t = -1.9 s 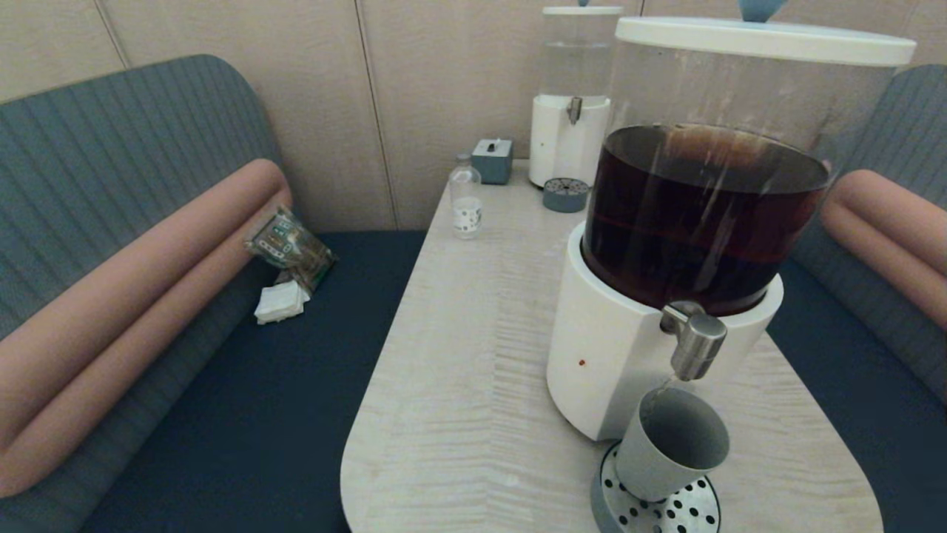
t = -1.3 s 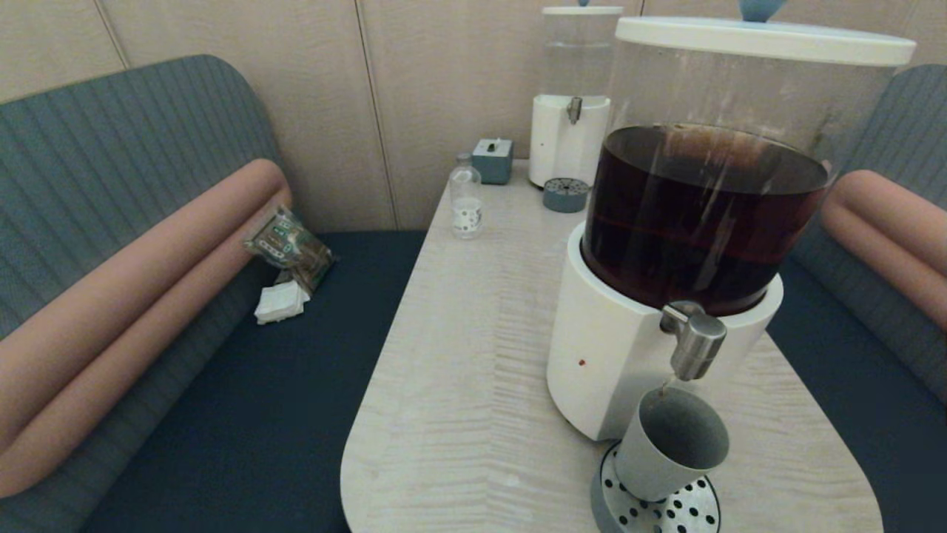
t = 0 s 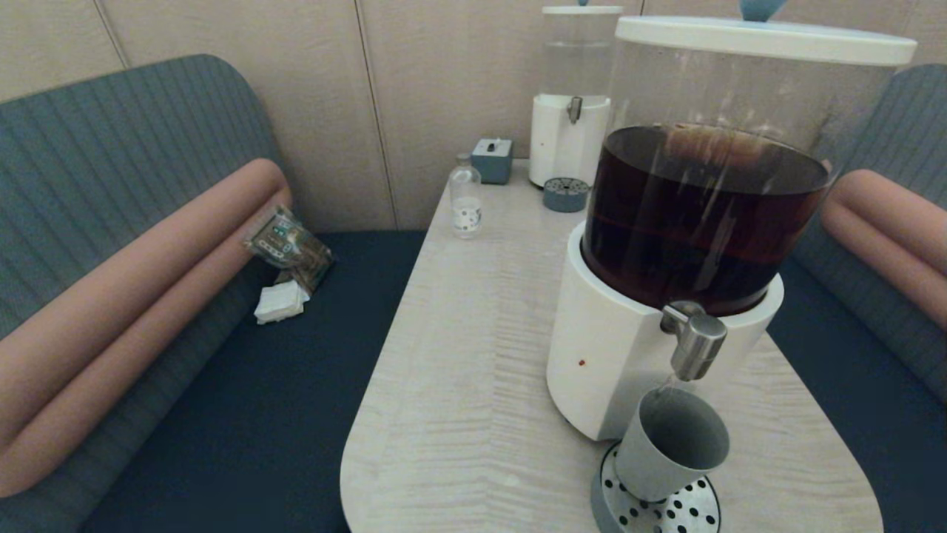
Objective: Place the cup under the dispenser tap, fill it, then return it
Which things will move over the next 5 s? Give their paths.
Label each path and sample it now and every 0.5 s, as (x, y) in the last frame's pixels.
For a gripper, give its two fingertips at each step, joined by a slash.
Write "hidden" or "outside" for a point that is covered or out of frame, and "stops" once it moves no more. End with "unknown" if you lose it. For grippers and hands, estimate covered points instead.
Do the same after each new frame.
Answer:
robot's left gripper: outside outside (483, 218)/(484, 219) (556, 271)/(557, 273) (623, 312)/(623, 314) (644, 315)/(645, 317) (651, 319)/(652, 321) (661, 312)/(662, 314) (669, 303)/(670, 305) (681, 297)/(681, 299) (692, 294)/(693, 296)

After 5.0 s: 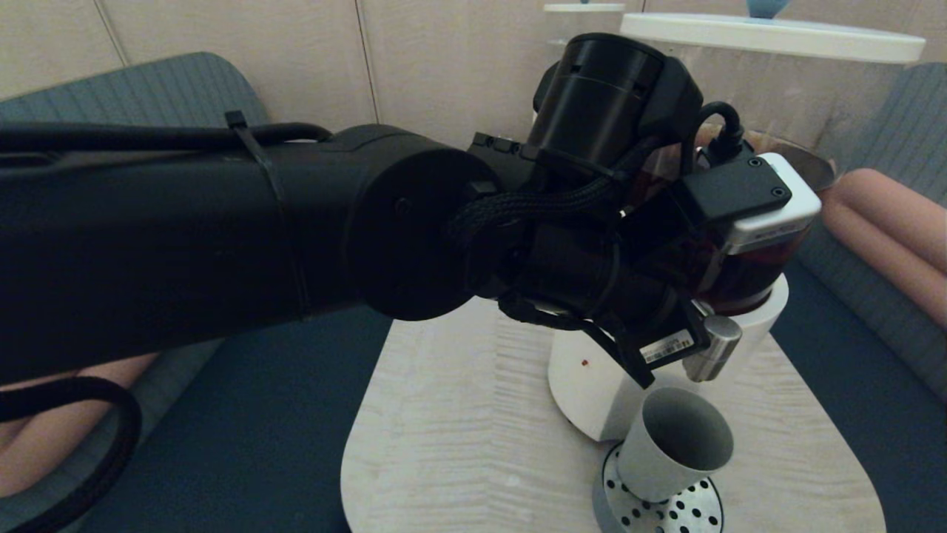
robot's left gripper: (692, 294)/(693, 296) (700, 287)/(701, 289) (707, 287)/(708, 289) (703, 284)/(704, 286) (647, 258)/(649, 260) (538, 216)/(540, 217) (181, 181)/(181, 182) (116, 409)/(113, 413) (294, 341)/(294, 342) (347, 391)/(347, 393) (384, 430)/(386, 440)

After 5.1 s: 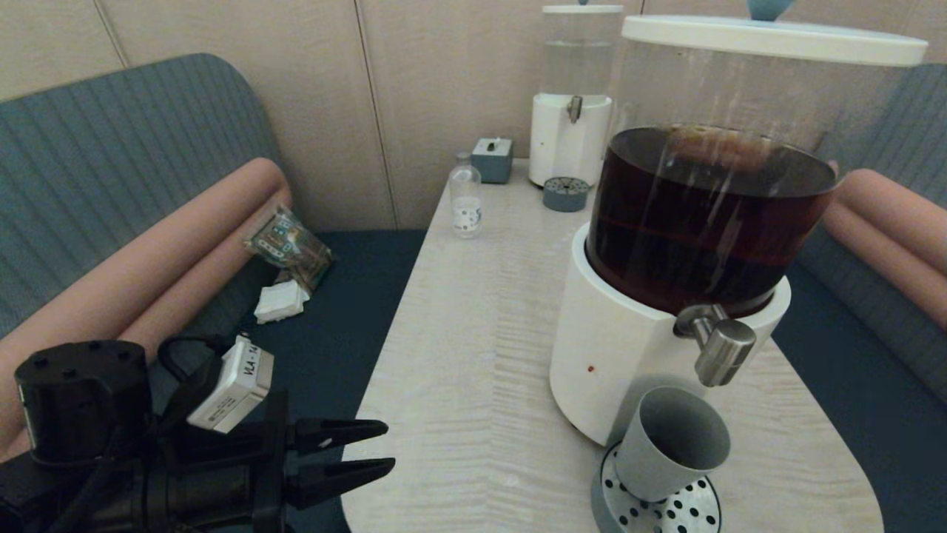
robot's left gripper: (384, 423)/(390, 451) (399, 410)/(412, 490) (434, 402)/(449, 502) (451, 413)/(465, 524) (466, 407)/(481, 521) (509, 406)/(524, 528) (582, 426)/outside (611, 442)/outside (624, 439)/outside (622, 437)/outside (609, 435)/outside

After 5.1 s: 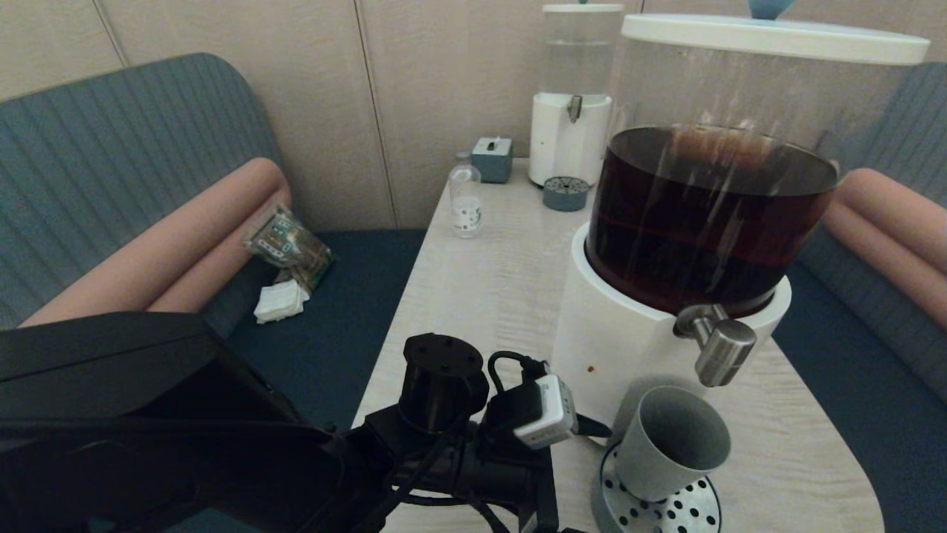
robot's left gripper: (607, 425)/outside (607, 410)/(640, 515) (608, 401)/(644, 499) (620, 399)/(658, 496) (629, 403)/(666, 500) (644, 404)/(684, 504) (656, 407)/(698, 510) (664, 409)/(707, 512) (668, 415)/(702, 496) (671, 425)/(698, 488) (656, 431)/(685, 497)

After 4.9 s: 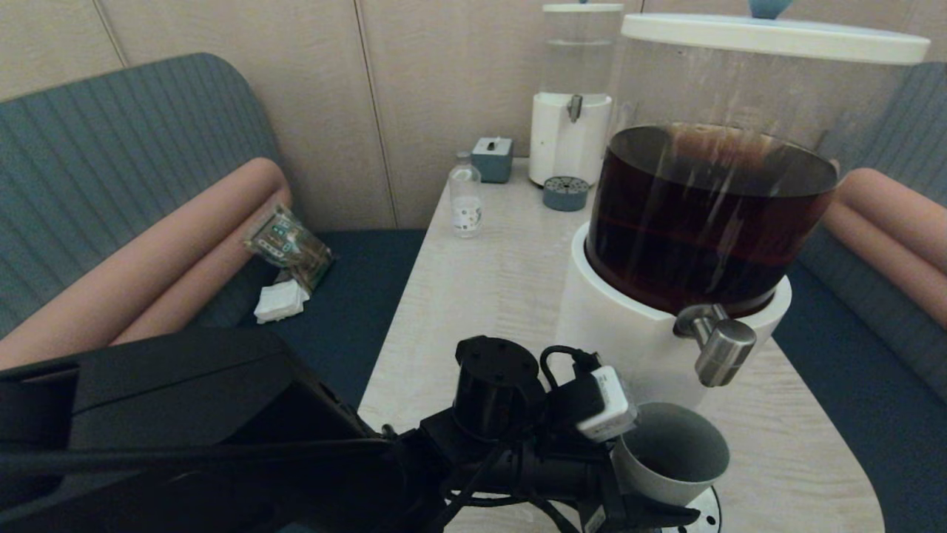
grey cup: (667, 460) (617, 429) (503, 354) (470, 326) (437, 299) stops
robot's left gripper: (659, 431)/(688, 496) (613, 403)/(650, 462) (504, 331)/(538, 367) (420, 263)/(451, 281) (421, 270)/(448, 284) (429, 292)/(453, 305) (430, 296)/(455, 309) (427, 294)/(461, 312) (422, 295)/(461, 316) (405, 311)/(448, 336) (366, 326)/(413, 351)

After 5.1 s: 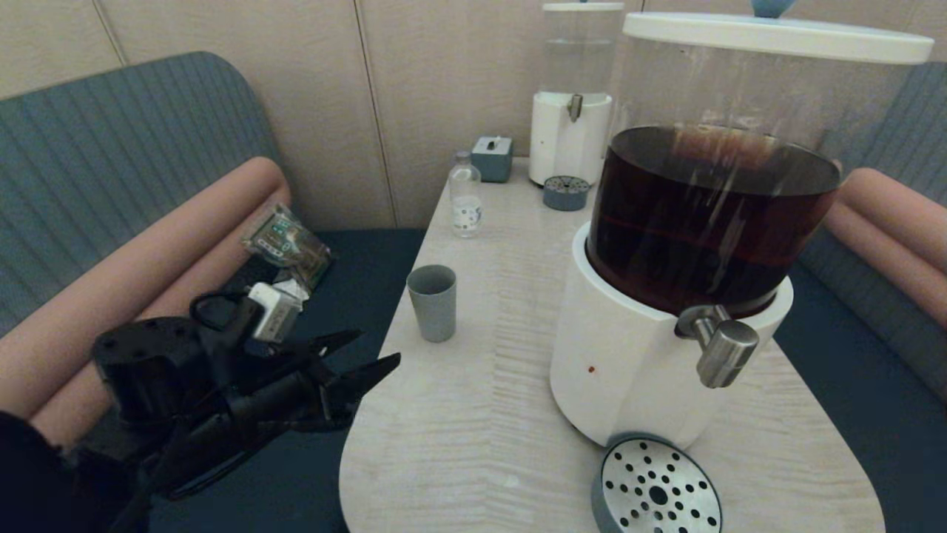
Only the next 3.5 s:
robot's left gripper: (357, 329)/(395, 351) (299, 286)/(300, 287) (87, 216)/(89, 216) outside outside outside outside outside

